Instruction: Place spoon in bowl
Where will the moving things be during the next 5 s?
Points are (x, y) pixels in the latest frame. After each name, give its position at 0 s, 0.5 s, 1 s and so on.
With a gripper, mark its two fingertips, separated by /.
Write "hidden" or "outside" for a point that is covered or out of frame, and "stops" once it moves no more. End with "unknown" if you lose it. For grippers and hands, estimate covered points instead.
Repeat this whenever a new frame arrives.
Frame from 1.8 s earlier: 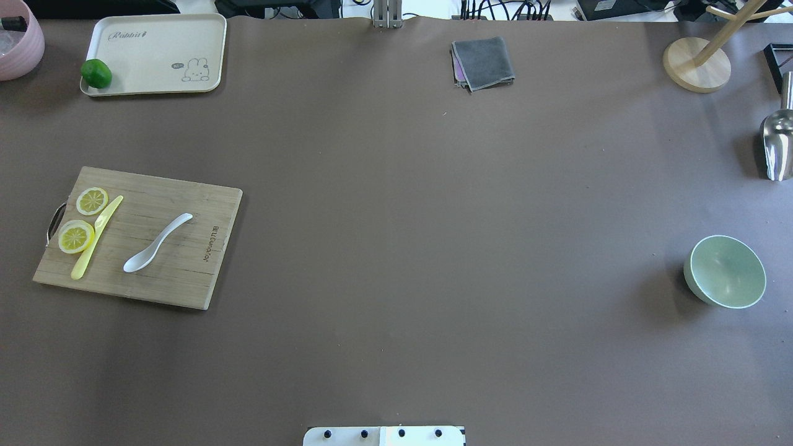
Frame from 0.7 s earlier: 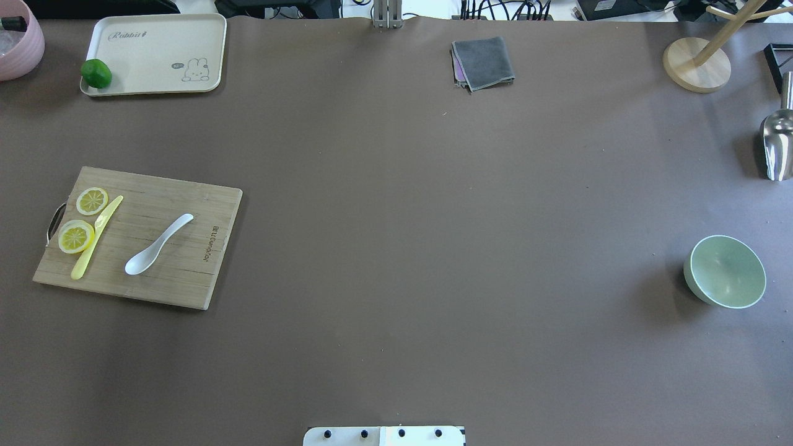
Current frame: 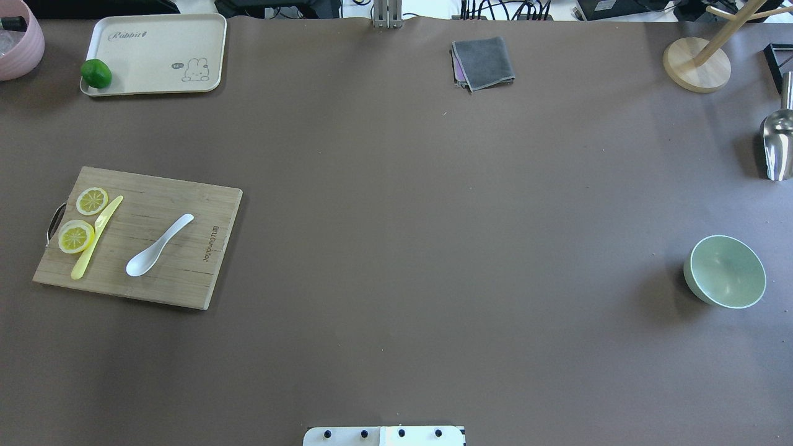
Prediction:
robot's left gripper: outside outside outside outside outside outside/(20, 155) (2, 140)/(41, 150) stops
robot's right gripper: outside outside outside outside outside outside outside (763, 237)/outside (746, 252)/(781, 245) (733, 264)/(766, 256) (737, 266)/(746, 264)

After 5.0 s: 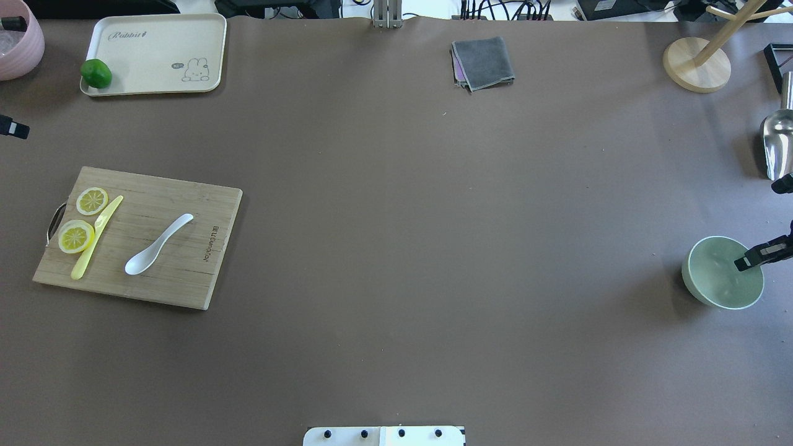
light green bowl: (722, 273) (693, 238) (581, 216) (459, 195) (403, 196) (383, 207) (375, 213) stops
robot's left gripper: (5, 137)/(44, 148) (7, 135)/(45, 145) (32, 130)/(68, 140) (80, 138)/(115, 151) (97, 145)/(131, 160) (111, 150)/(144, 165) (149, 172)/(181, 189) (161, 207)/(192, 227) (164, 227)/(191, 245) (174, 236)/(192, 249) (186, 245)/(188, 246)
robot's right gripper: (738, 266)/(745, 264) (715, 243)/(717, 243) (602, 194)/(604, 194) (480, 191)/(482, 191) (420, 208)/(422, 209) (408, 217)/(411, 217) (389, 201)/(416, 204) (437, 168)/(482, 171) (474, 154)/(519, 156) (479, 150)/(524, 152) (482, 150)/(526, 152)

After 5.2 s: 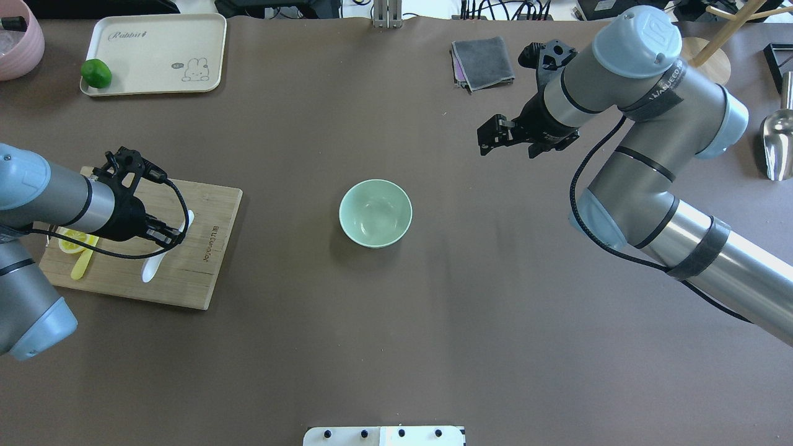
white ceramic spoon: (166, 248) (251, 215) (325, 193) (369, 194) (373, 197) (377, 201) stops
robot's left gripper: (190, 244)/(192, 246) (260, 215)/(263, 216) (341, 181)/(343, 181) (380, 189)/(383, 189) (376, 195)/(386, 197) (330, 171)/(370, 176) (206, 130)/(245, 149) outside/(37, 109) outside outside outside
robot's right gripper: (485, 149)/(530, 152) (537, 151)/(581, 156) (597, 144)/(640, 148) (612, 143)/(657, 148) (609, 146)/(655, 152) (619, 143)/(666, 148) (710, 153)/(759, 155) outside outside outside outside

